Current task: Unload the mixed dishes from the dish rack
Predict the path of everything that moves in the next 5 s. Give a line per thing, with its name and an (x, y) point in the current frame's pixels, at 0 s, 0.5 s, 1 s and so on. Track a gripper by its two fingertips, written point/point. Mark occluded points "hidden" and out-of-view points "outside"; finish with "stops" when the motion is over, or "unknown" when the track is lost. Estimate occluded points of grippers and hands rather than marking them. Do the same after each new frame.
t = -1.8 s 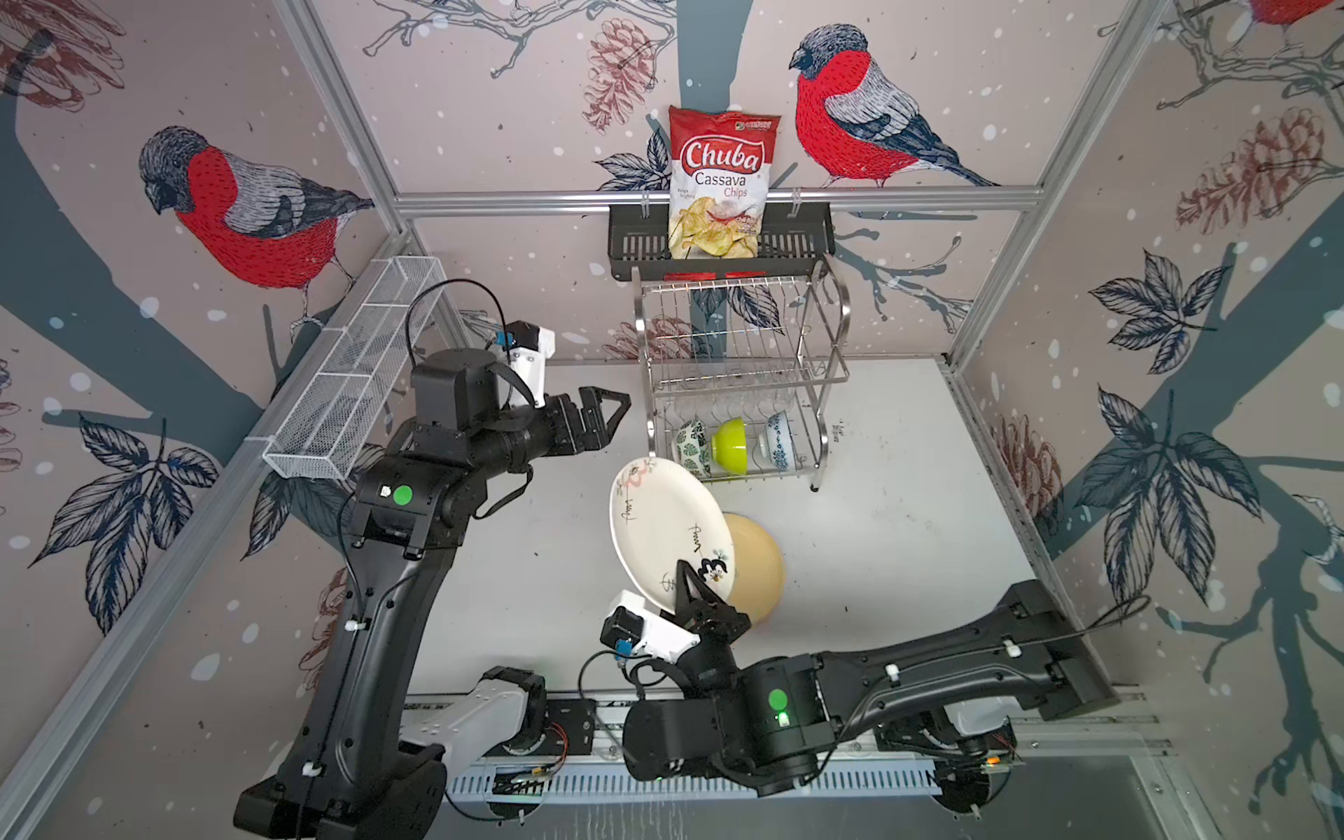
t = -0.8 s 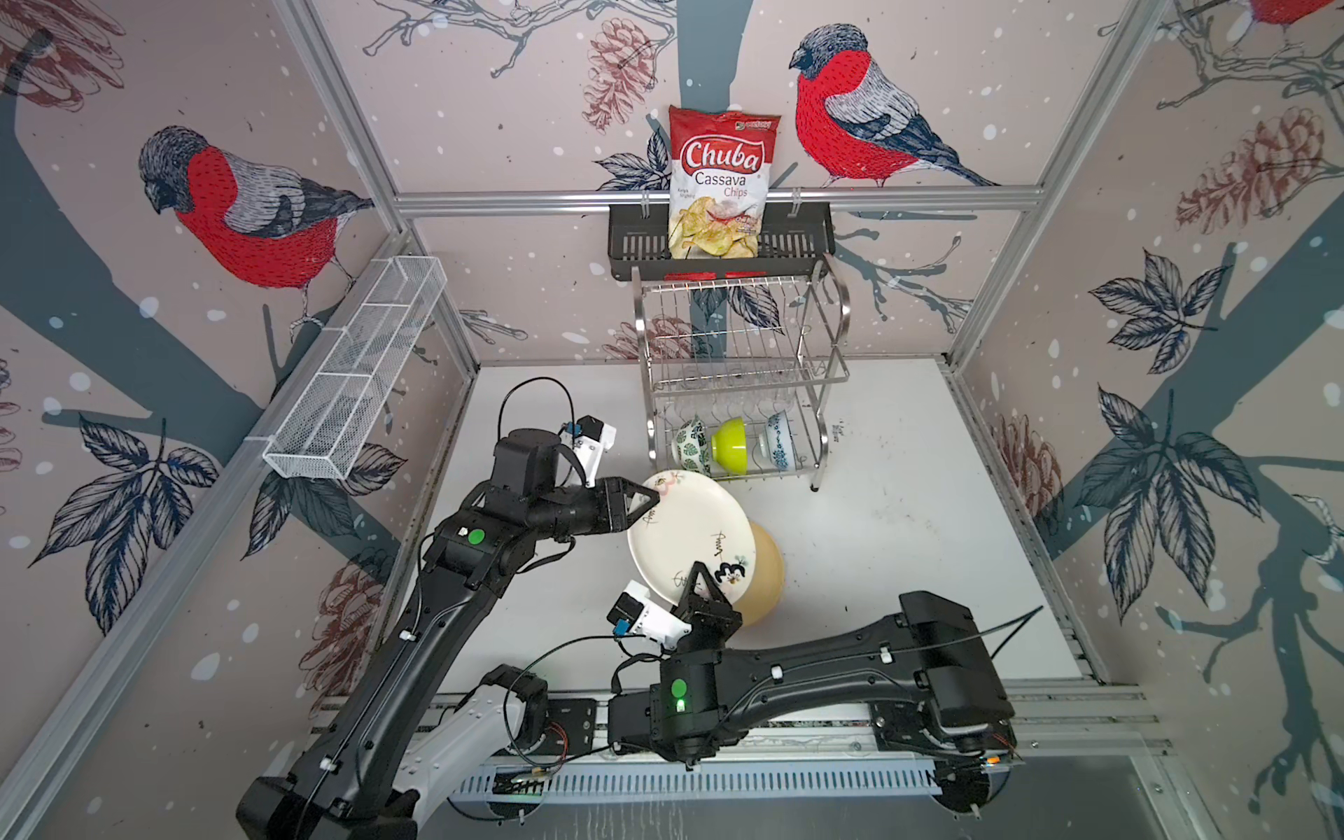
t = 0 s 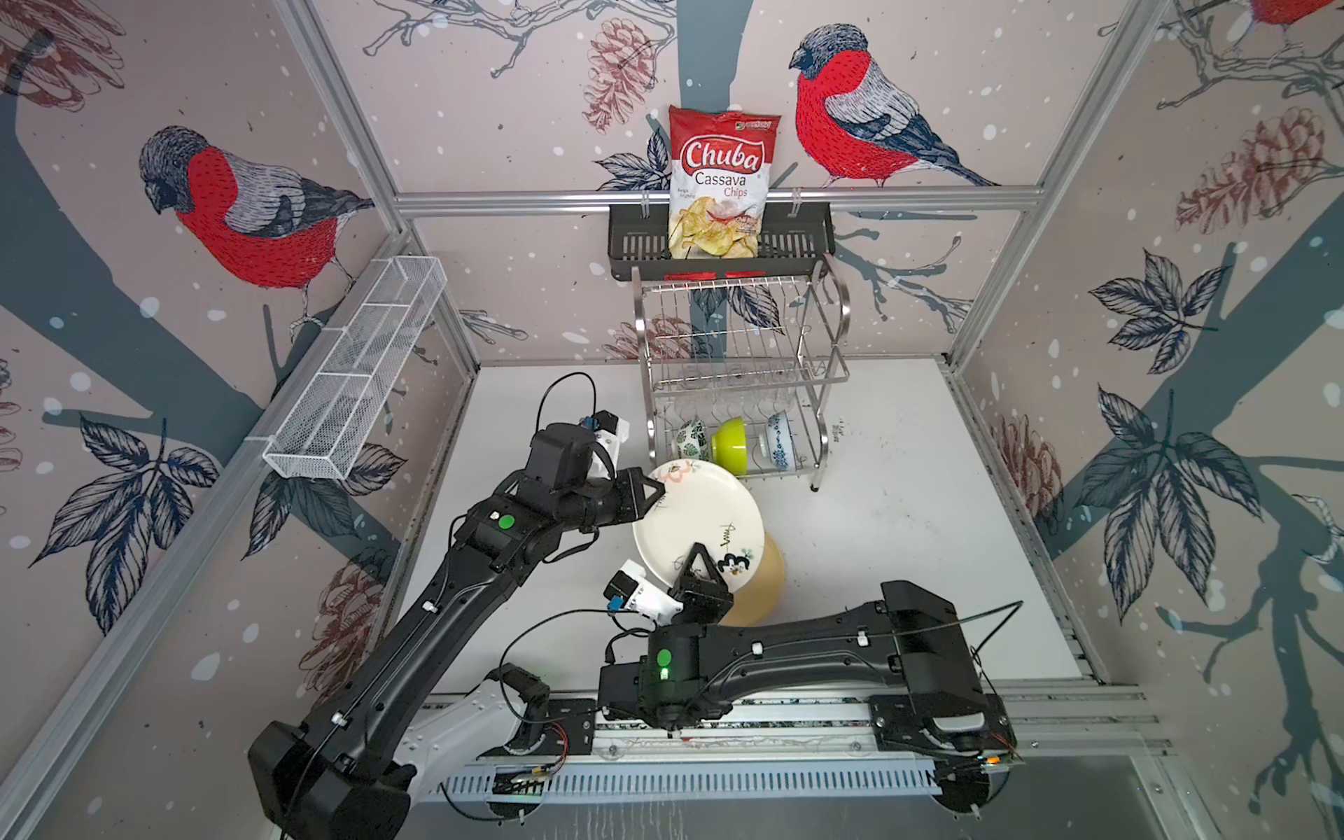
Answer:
cream floral plate: (697, 529) (703, 538) (702, 544) (701, 549) (703, 549) (707, 555) (712, 571) (721, 583) (730, 578) stops
robot's left gripper: (661, 492)/(665, 491) (670, 500)/(673, 500) (665, 516)/(668, 515) (669, 507)/(672, 507) (669, 508)/(672, 508) (674, 509)/(677, 509) (674, 521)/(677, 520) (678, 550)/(680, 549) (688, 546)/(691, 546) (678, 546)/(688, 545) (673, 541)/(689, 540)
robot's right gripper: (694, 553)/(700, 544) (693, 569)/(709, 550) (626, 611)/(648, 578) (653, 572)/(675, 545) (770, 522)/(787, 523) (762, 546)/(770, 548) (769, 546)/(771, 546) (778, 567)/(779, 568) (786, 562)/(787, 563) stops

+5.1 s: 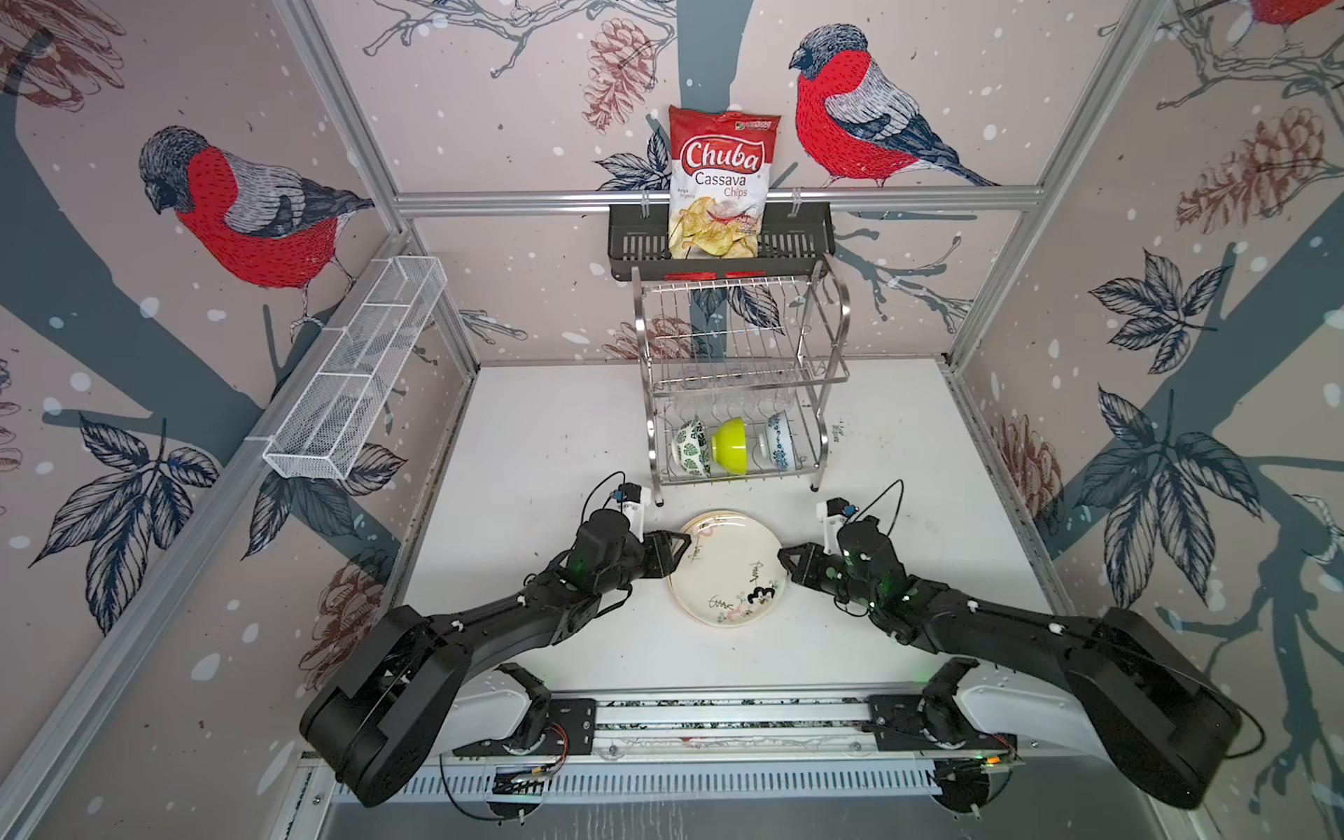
robot's left gripper: (672, 540)/(690, 539) (660, 514)/(688, 513) (632, 450)/(671, 447) (629, 478)/(668, 476) (631, 476)/(663, 472) (635, 466)/(664, 461) (653, 454)/(659, 453) stops
robot's right gripper: (780, 554)/(782, 555) (782, 545)/(801, 552) (798, 490)/(821, 496) (801, 472)/(817, 474) (796, 449)/(810, 449) (787, 432)/(799, 432) (776, 429)/(786, 428) (769, 437)/(777, 436) stops

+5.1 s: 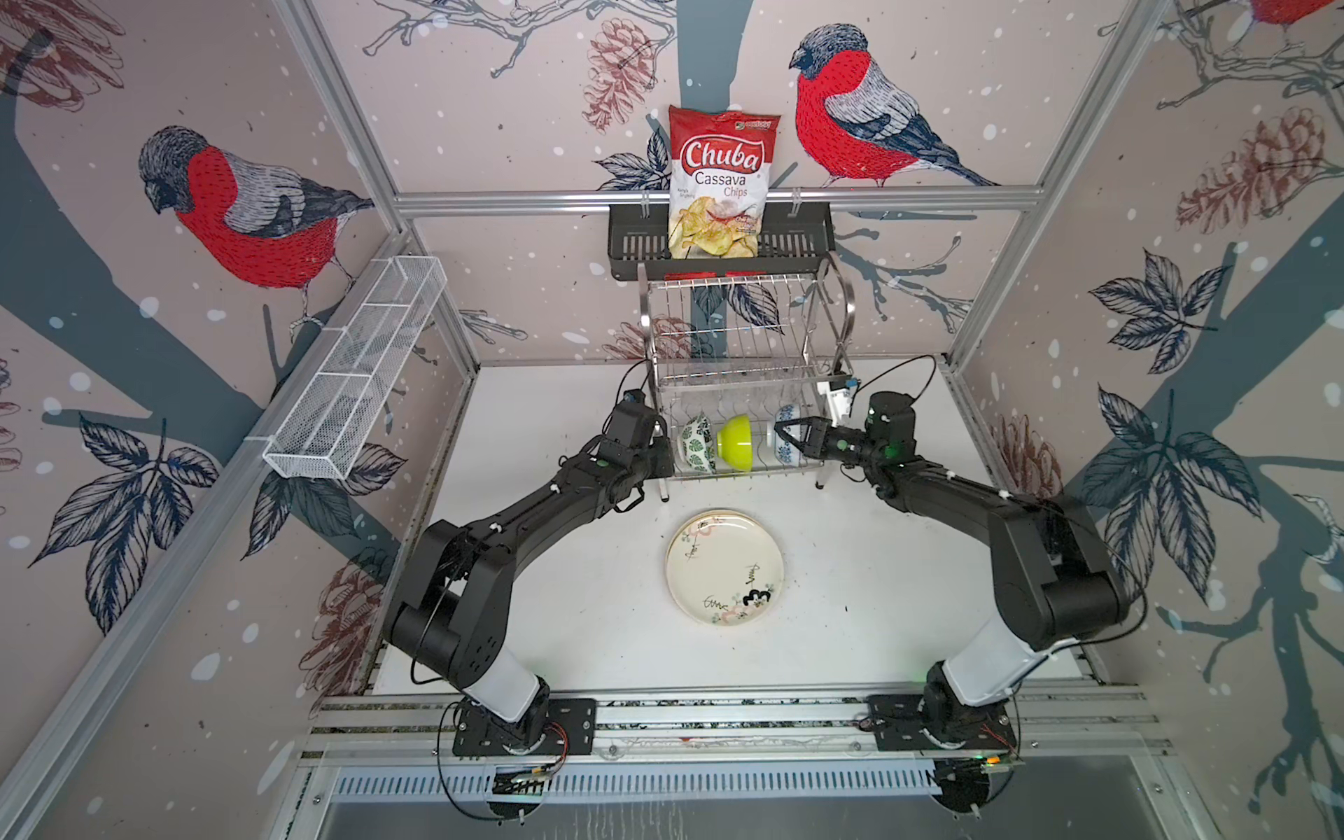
blue patterned bowl: (787, 435) (796, 443) (764, 504) (743, 548) (732, 574) (714, 588) (698, 597) (708, 585) (716, 561) (716, 537) (709, 536)
robot's left gripper: (657, 451)/(664, 450) (652, 453)/(659, 452) (625, 476)/(646, 472) (608, 505)/(648, 499) (625, 505)/(671, 500) (646, 536)/(694, 536) (671, 556)/(704, 557) (700, 545)/(702, 545) (689, 538)/(710, 537) (650, 564)/(691, 563) (623, 509)/(668, 502)
robot's right gripper: (776, 427)/(777, 427) (782, 437)/(784, 437) (750, 504)/(753, 503) (728, 571)/(732, 568) (709, 609)/(712, 605) (686, 633)/(689, 628) (676, 636)/(678, 630) (693, 617)/(695, 611) (715, 596)/(717, 590) (701, 559)/(703, 554) (685, 572)/(687, 567)

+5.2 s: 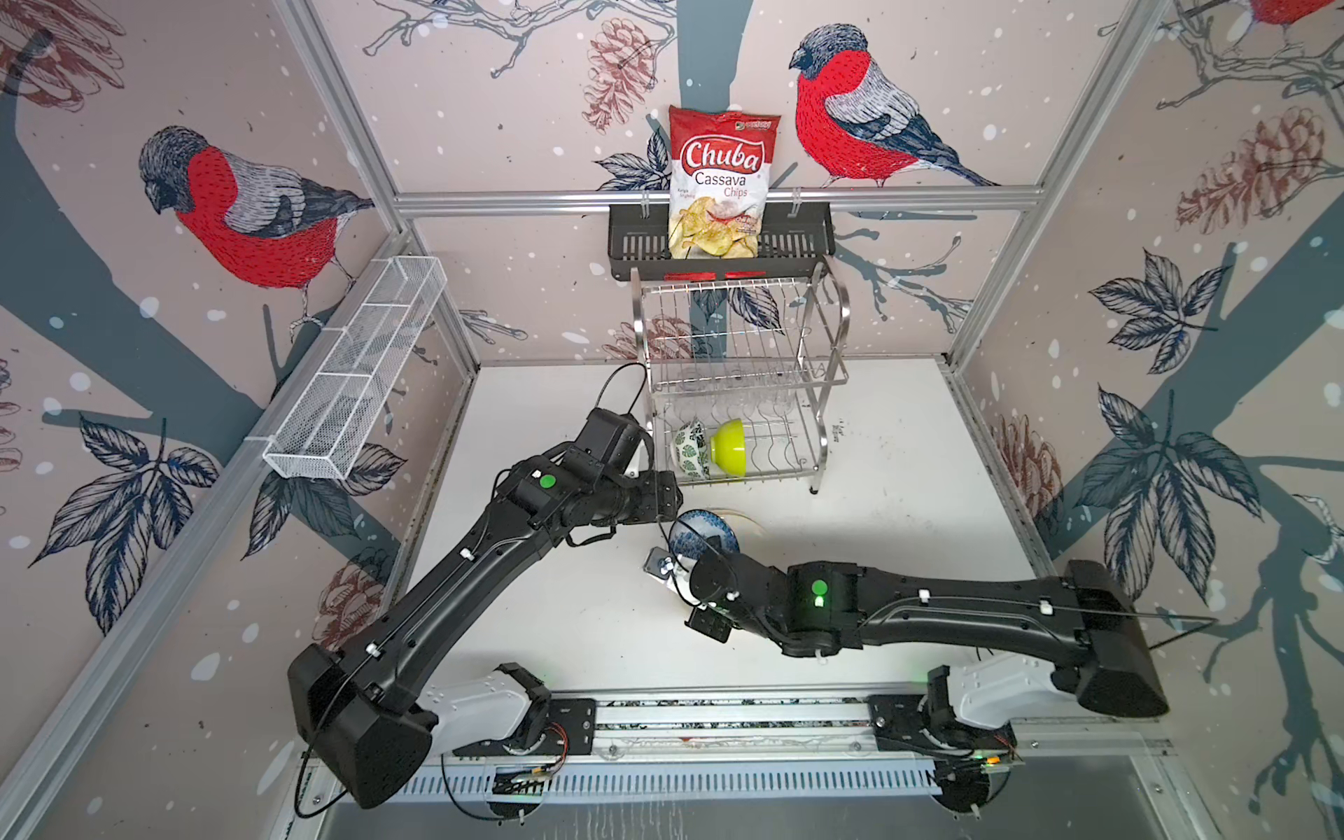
blue patterned bowl: (703, 542) (682, 540) (684, 544) (690, 545) (687, 549) (683, 550) (681, 554) (741, 543) (823, 536) (847, 543) (843, 546)
robot's left gripper: (635, 504)/(681, 500) (640, 545)/(677, 544) (655, 551)/(657, 551) (662, 549)/(667, 549) (662, 548)/(667, 548) (659, 548)/(664, 548) (647, 553)/(652, 553) (642, 529)/(680, 530) (618, 518)/(662, 515) stops
robot's right gripper: (678, 583)/(680, 578) (660, 577)/(661, 571) (660, 587)/(661, 581) (648, 589)/(658, 566) (690, 555)/(704, 537) (703, 517)/(719, 510) (688, 537)/(691, 535) (753, 535)/(757, 534) (876, 537)/(880, 539) (865, 557)/(869, 559) (866, 559)/(870, 561)

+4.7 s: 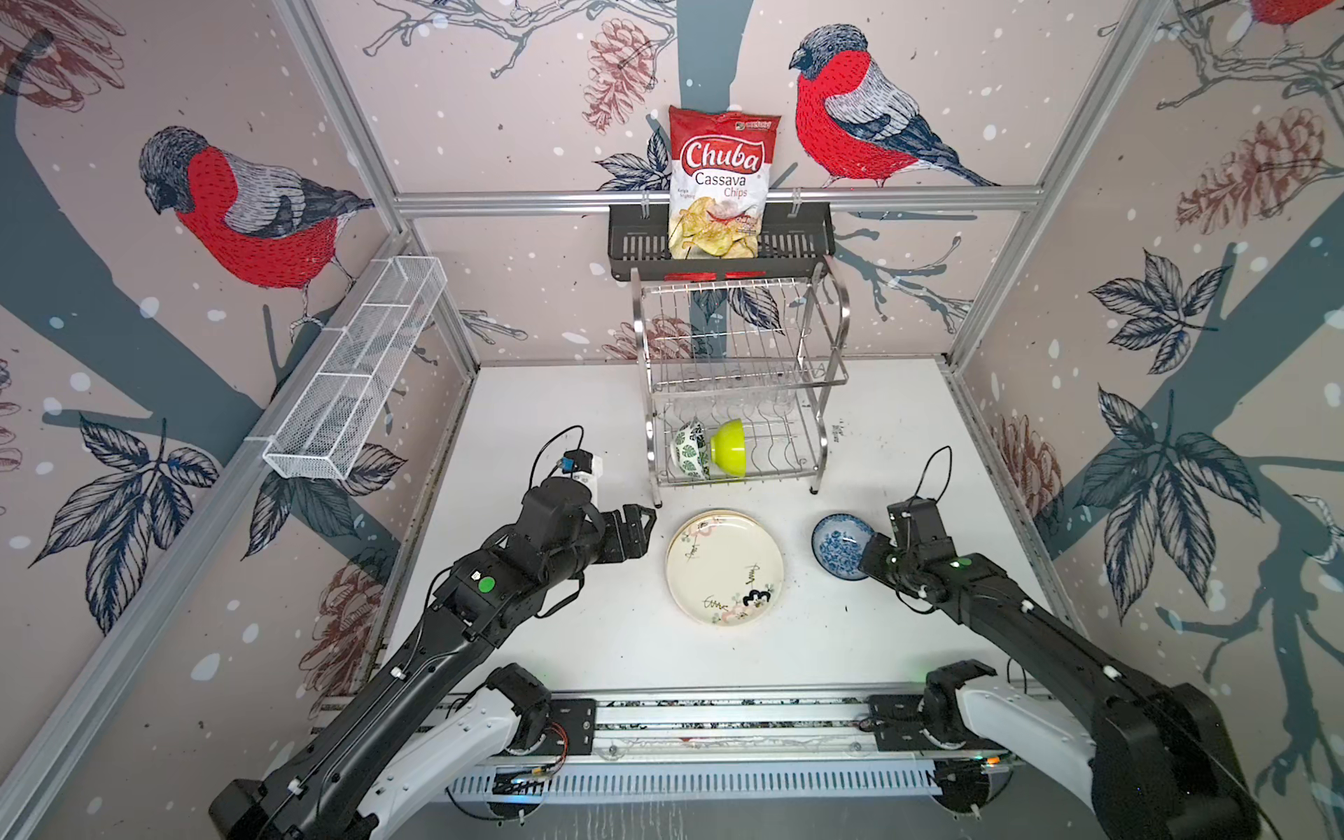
robot's left gripper: (607, 518)/(654, 514) (608, 520)/(654, 516) (609, 519)/(657, 515) (600, 505)/(652, 498) (618, 477)/(657, 466) (640, 452)/(663, 445) (653, 445)/(659, 444) stops
robot's right gripper: (867, 558)/(870, 560) (863, 556)/(871, 560) (861, 538)/(880, 549) (851, 489)/(871, 498) (779, 458)/(794, 457) (738, 443)/(749, 441) (723, 438)/(731, 436) (714, 441)/(717, 440) (721, 441)/(724, 441) (729, 426)/(730, 426) (736, 420)/(736, 420)

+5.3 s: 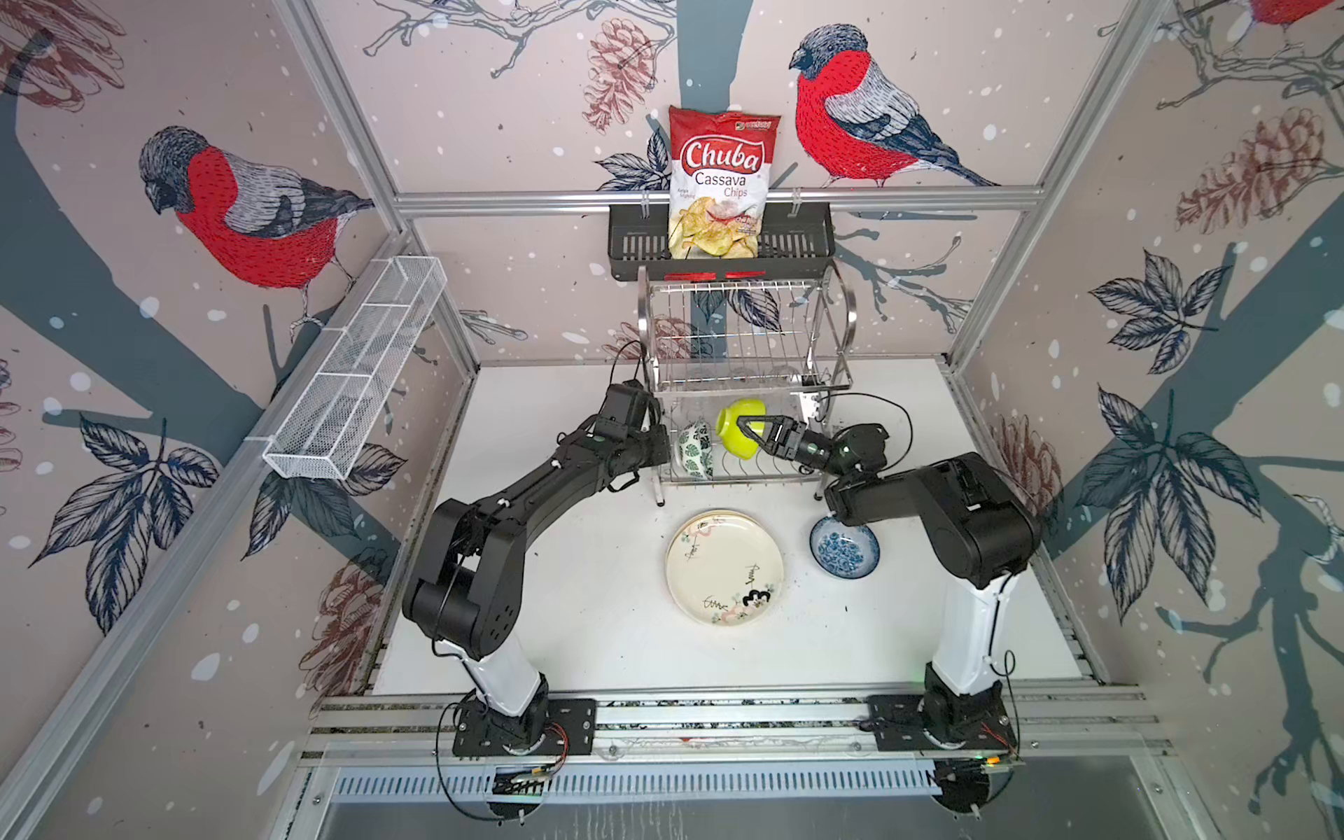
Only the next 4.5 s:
lime green bowl: (741, 428) (745, 437) (740, 453) (742, 483) (750, 522) (745, 556) (719, 564) (704, 565) (705, 556) (704, 554)
robot's left gripper: (656, 445)/(663, 444) (656, 445)/(662, 444) (653, 446)/(663, 444) (628, 467)/(658, 460) (607, 484)/(645, 476) (600, 503)/(651, 500) (618, 509)/(673, 511) (652, 534)/(703, 548) (674, 545)/(684, 549) (678, 548)/(683, 550)
robot's right gripper: (738, 420)/(738, 420) (742, 430)/(741, 430) (734, 451)/(734, 451) (735, 483)/(736, 481) (734, 532)/(736, 530) (729, 566)/(732, 563) (688, 600)/(691, 595) (680, 608)/(682, 602) (677, 597)/(679, 591) (675, 600)/(681, 583)

